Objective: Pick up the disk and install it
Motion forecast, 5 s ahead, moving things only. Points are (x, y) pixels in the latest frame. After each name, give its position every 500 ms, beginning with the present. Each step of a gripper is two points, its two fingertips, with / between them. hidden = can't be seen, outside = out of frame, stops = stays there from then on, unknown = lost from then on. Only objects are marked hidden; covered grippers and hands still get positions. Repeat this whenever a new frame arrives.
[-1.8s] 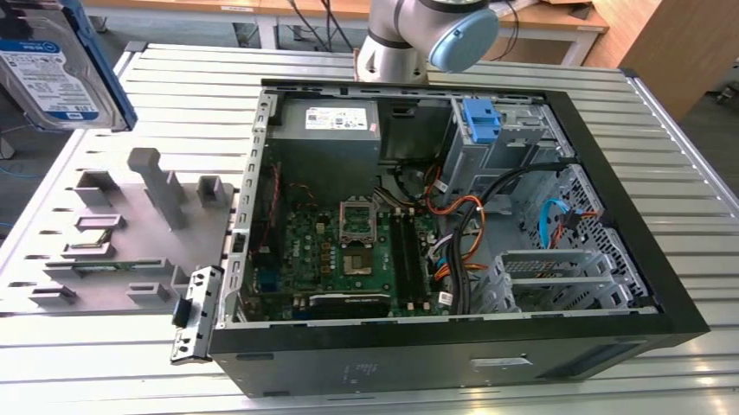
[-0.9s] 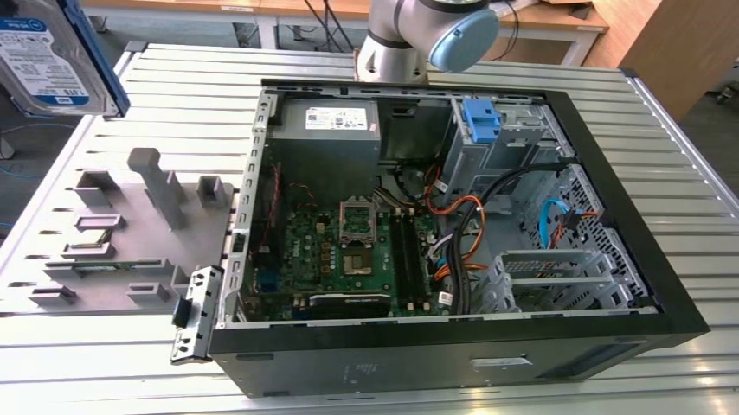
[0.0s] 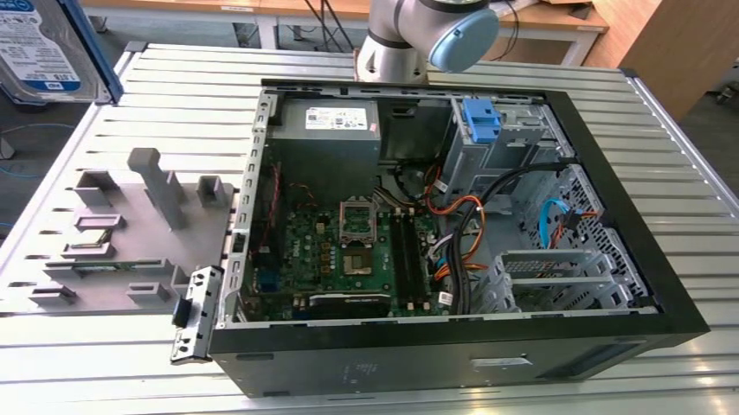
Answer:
hard disk in blue caddy: (31, 37) (28, 32) (29, 31) (30, 31) (35, 31) (40, 31) (48, 31) (55, 32) (64, 33) (73, 34) (83, 34)

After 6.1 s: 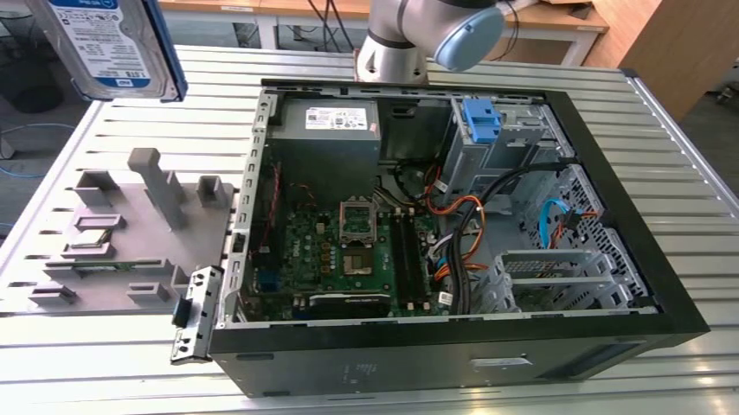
hard disk in blue caddy: (105, 35) (116, 36) (127, 37) (138, 37) (149, 37) (160, 38) (171, 38) (182, 39) (194, 39) (207, 40) (219, 40)
gripper: outside outside outside outside outside outside outside/(153, 0) outside/(167, 1) outside/(180, 1) outside/(193, 2) outside/(207, 2)

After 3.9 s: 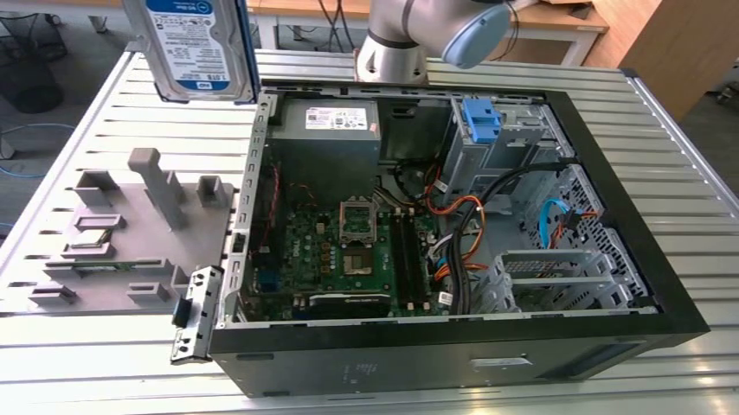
hard disk in blue caddy: (192, 39) (204, 40) (216, 40) (229, 41) (241, 41) (253, 42) (265, 42) (278, 43) (292, 43) (307, 43) (321, 44)
gripper: outside/(177, 1) outside/(190, 2) outside/(204, 2) outside/(218, 3) outside/(233, 3) outside/(247, 4) outside/(260, 5) outside/(274, 5) outside/(289, 6) outside/(305, 6) outside/(321, 7)

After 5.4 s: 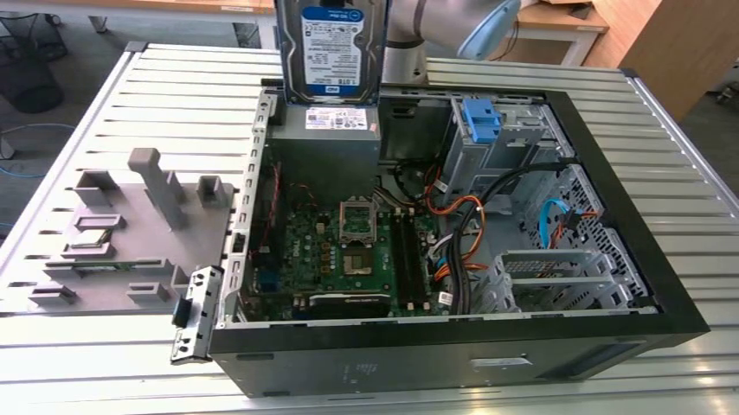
hard disk in blue caddy: (333, 45) (342, 45) (352, 45) (360, 46) (368, 46) (376, 47) (384, 47) (392, 48) (400, 48) stops
gripper: outside/(333, 8) outside/(344, 8) outside/(353, 8) outside/(362, 9) outside/(374, 9) outside/(382, 10) outside/(389, 10) outside/(399, 10) outside/(404, 10) stops

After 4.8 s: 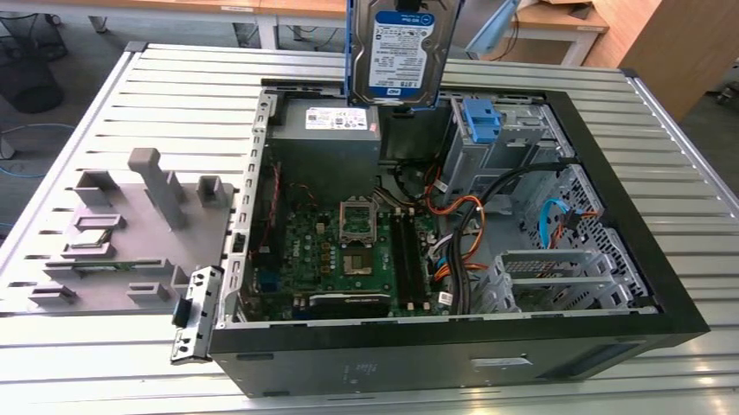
hard disk in blue caddy: (401, 48) (401, 48) (402, 48) (406, 49) (414, 49) (423, 50) (429, 50) (432, 50) (432, 48) (435, 43) (438, 39)
gripper: outside/(405, 10) outside/(406, 11) outside/(406, 11) outside/(411, 11) outside/(420, 11) outside/(431, 12) outside/(440, 12) outside/(440, 12) outside/(441, 9) outside/(442, 2) outside

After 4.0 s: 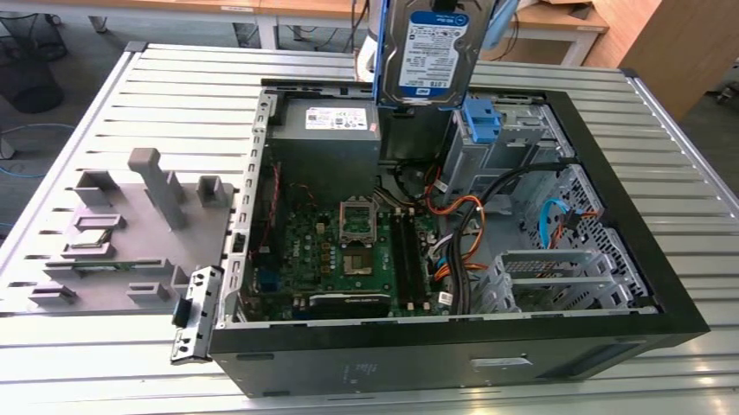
hard disk in blue caddy: (432, 48) (435, 43) (438, 39) (441, 34) (444, 29) (454, 29) (465, 30) (475, 32) (478, 37) (480, 42) (482, 48)
gripper: outside/(441, 9) outside/(442, 2) outside outside outside outside outside outside outside outside outside/(499, 3)

